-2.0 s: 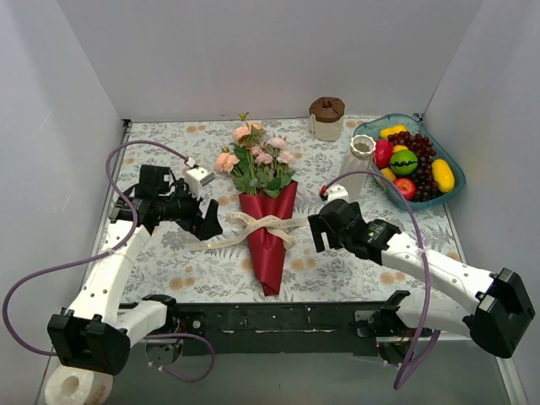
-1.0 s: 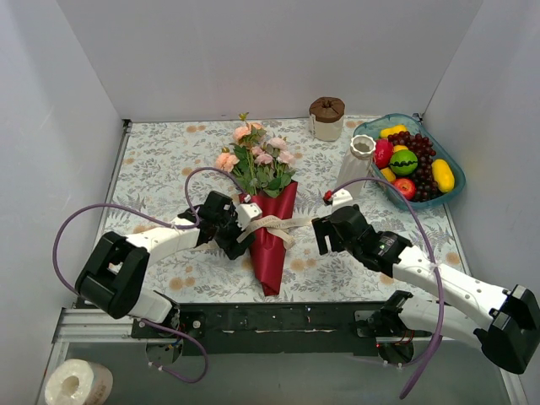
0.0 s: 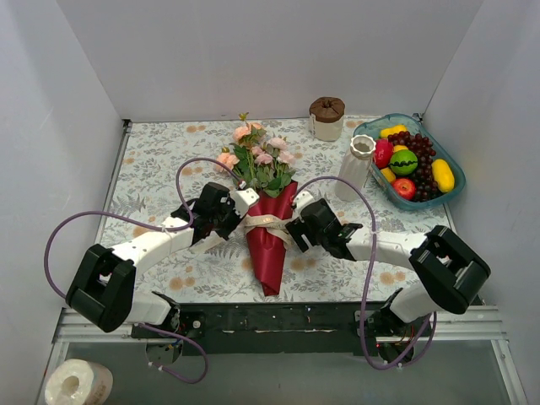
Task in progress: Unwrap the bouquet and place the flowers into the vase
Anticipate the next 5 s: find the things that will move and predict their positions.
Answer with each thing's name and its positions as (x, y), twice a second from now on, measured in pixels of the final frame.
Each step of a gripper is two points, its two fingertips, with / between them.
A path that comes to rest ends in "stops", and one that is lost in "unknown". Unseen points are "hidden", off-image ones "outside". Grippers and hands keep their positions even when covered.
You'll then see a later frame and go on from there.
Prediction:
cream ribbon: (256, 229) (252, 228) (253, 228) (255, 223) (255, 223) (255, 222) (255, 222) (255, 221) (253, 215) (251, 218) (246, 230)
robot's left gripper: (235, 227)/(236, 227) (235, 225)/(236, 226) (234, 226)/(235, 227) (236, 212)/(237, 212) (234, 216)/(235, 216) (233, 217)/(234, 218) (233, 217)/(234, 218) (231, 216)/(232, 217) (204, 192)/(205, 193) (163, 184)/(164, 185) (105, 194)/(140, 195)
robot's right gripper: (301, 236)/(322, 221) (284, 229)/(302, 211) (293, 225)/(293, 225) (298, 221)/(303, 216) (287, 224)/(298, 205) (284, 228)/(291, 212) (287, 227)/(289, 221) (292, 222)/(292, 222) (305, 211)/(305, 211) (337, 209)/(337, 209) (377, 204)/(408, 206)

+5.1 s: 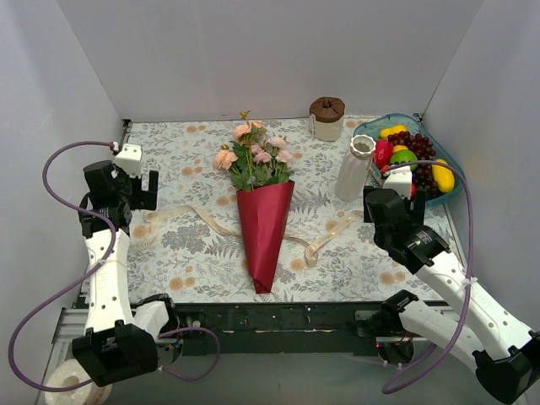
red and brown wrapping paper: (264, 227) (264, 227) (264, 227) (264, 228) (264, 229) (264, 229) (265, 230) (265, 231) (271, 234) (283, 227) (283, 227)
robot's left gripper: (117, 188)/(151, 193) (216, 180)/(232, 197) (240, 178)/(251, 192) (243, 190)/(251, 201) (248, 192)/(253, 200) (249, 187)/(253, 194) (249, 195)/(252, 202) (250, 193)/(251, 195) (264, 195)/(265, 196) (283, 173)/(286, 182) (248, 180)/(257, 191)
robot's right gripper: (379, 204)/(413, 207) (364, 191)/(397, 187) (347, 207)/(372, 198) (342, 208)/(366, 198) (342, 208)/(365, 198) (342, 208)/(364, 199) (341, 209)/(360, 200) (339, 210)/(357, 201) (341, 207)/(360, 199) (346, 208)/(368, 198) (345, 208)/(370, 197)

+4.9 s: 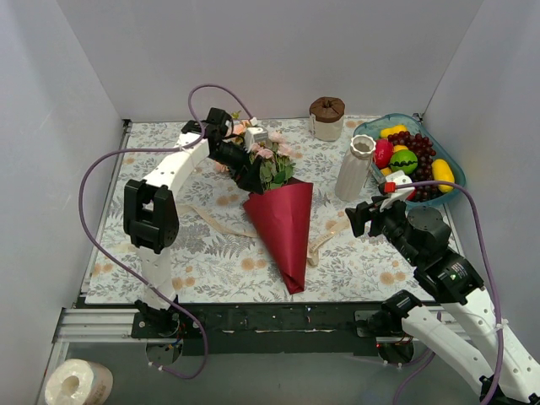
red and brown wrapping paper: (283, 227) (283, 227) (283, 227) (283, 227) (279, 223) (297, 231) (316, 236) (316, 237) (316, 238) (316, 239) (311, 240)
robot's left gripper: (255, 180)/(263, 192) (246, 198)/(252, 207) (251, 203)/(252, 207) (254, 201)/(254, 201) (256, 178)/(257, 179) (313, 182)/(316, 193) (257, 182)/(268, 193) (296, 189)/(303, 206) (296, 199)/(299, 208) (295, 208)/(295, 209) (286, 188)/(286, 189)
robot's right gripper: (346, 208)/(371, 197) (343, 210)/(367, 198) (341, 211)/(363, 199) (339, 210)/(360, 199) (337, 210)/(358, 199) (341, 208)/(368, 195) (341, 210)/(369, 196) (341, 213)/(368, 197) (342, 217)/(368, 201) (342, 217)/(368, 202) (339, 216)/(364, 201)

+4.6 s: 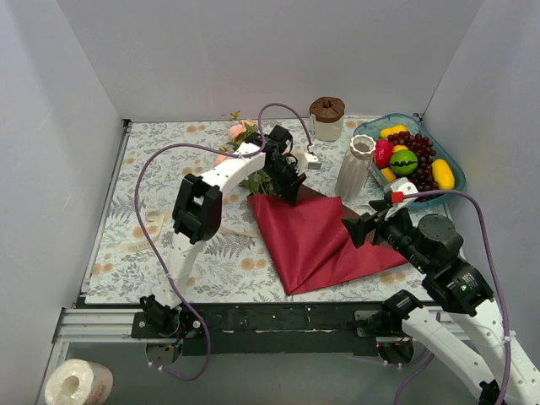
red and brown wrapping paper: (316, 239) (309, 240) (302, 242) (292, 245) (279, 250) stops
robot's left gripper: (295, 205)/(296, 205) (265, 185)/(265, 185) (211, 215)/(214, 219) (179, 213)/(199, 225) (89, 152)/(124, 152) (231, 198)/(248, 208) (245, 207)/(259, 217) (248, 212)/(260, 220) (256, 214)/(260, 217) (260, 215)/(261, 216) (262, 205)/(262, 205)
robot's right gripper: (342, 217)/(368, 202) (337, 214)/(362, 199) (332, 213)/(357, 196) (330, 218)/(355, 202) (331, 221)/(356, 205) (331, 222)/(356, 206) stops

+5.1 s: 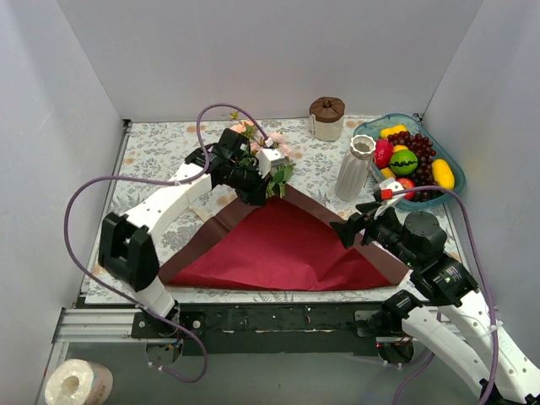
red and brown wrapping paper: (278, 248) (274, 254) (273, 256) (273, 258) (274, 260) (277, 263) (279, 269) (280, 282) (280, 291) stops
robot's left gripper: (266, 204)/(266, 205) (269, 250)/(269, 253) (276, 258)/(275, 261) (253, 199)/(253, 201) (262, 230)/(262, 231) (261, 272)/(260, 274) (248, 306)/(247, 307) (272, 230)/(270, 266) (176, 144)/(204, 148) (181, 183)/(207, 184) (179, 193)/(206, 194)
robot's right gripper: (330, 221)/(354, 206) (328, 215)/(352, 200) (315, 231)/(334, 216) (310, 264)/(319, 249) (313, 276)/(320, 261) (315, 224)/(330, 210) (310, 227)/(326, 218) (299, 265)/(313, 253) (265, 217)/(279, 206) (264, 191)/(269, 187) (252, 186)/(261, 181)

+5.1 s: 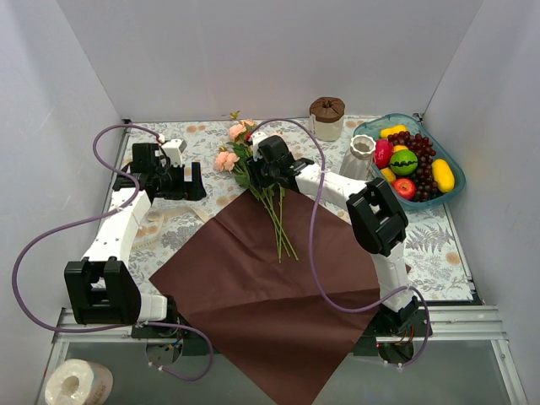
peach rose stem with bud: (260, 170) (255, 171) (250, 168) (248, 126) (290, 62) (359, 43) (371, 47) (383, 50) (406, 85) (418, 105) (419, 107)
robot's right gripper: (251, 182)/(261, 176) (256, 187)/(263, 183) (257, 181)/(257, 180) (244, 140)/(245, 140) (304, 85)/(305, 84) (361, 59)/(362, 59) (389, 38)/(390, 38) (377, 80)/(378, 80) (374, 107)/(401, 107) (315, 135)/(335, 124) (285, 193)/(301, 186)

